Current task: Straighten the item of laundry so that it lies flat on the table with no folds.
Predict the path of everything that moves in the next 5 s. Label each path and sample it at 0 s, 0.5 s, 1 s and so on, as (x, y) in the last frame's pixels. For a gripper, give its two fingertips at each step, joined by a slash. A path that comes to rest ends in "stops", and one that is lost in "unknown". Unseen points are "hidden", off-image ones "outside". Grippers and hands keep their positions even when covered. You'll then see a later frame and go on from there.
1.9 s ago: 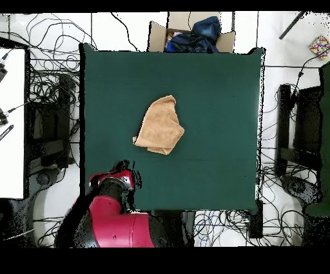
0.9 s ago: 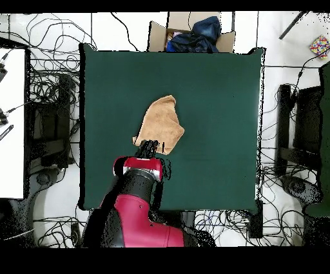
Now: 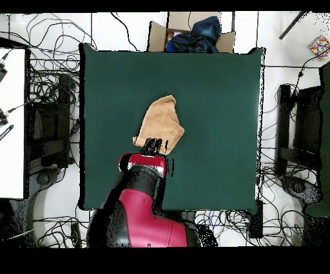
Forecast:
robot gripper: (152, 139)/(157, 140) (163, 139)/(168, 140) (173, 138)/(177, 139) (167, 138)/(175, 139) (159, 138)/(174, 140) (158, 138)/(174, 140) (158, 138)/(174, 140) (161, 137)/(171, 138) (163, 137)/(168, 137) (164, 134)/(169, 135) (164, 127)/(169, 128)

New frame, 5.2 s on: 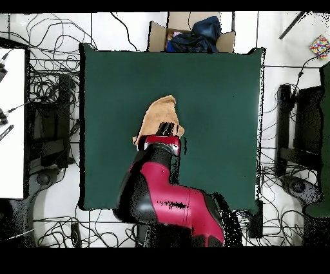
robot gripper: (164, 124)/(169, 124) (163, 110)/(167, 111) (163, 102)/(168, 103) (163, 97)/(168, 98) (158, 92)/(162, 93) (158, 90)/(163, 91) (162, 88)/(166, 88) (173, 87)/(178, 87) (174, 86)/(178, 86) (173, 85)/(178, 86) (169, 86)/(174, 86)

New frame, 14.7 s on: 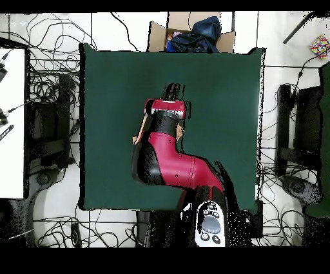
robot gripper: (170, 84)/(175, 85) (170, 84)/(175, 85) (170, 84)/(174, 84) (167, 84)/(172, 84) (167, 84)/(172, 84) (167, 85)/(171, 86) (167, 87)/(171, 87) (167, 88)/(171, 88) (166, 89)/(171, 89) (163, 90)/(168, 90) (161, 91)/(166, 92)

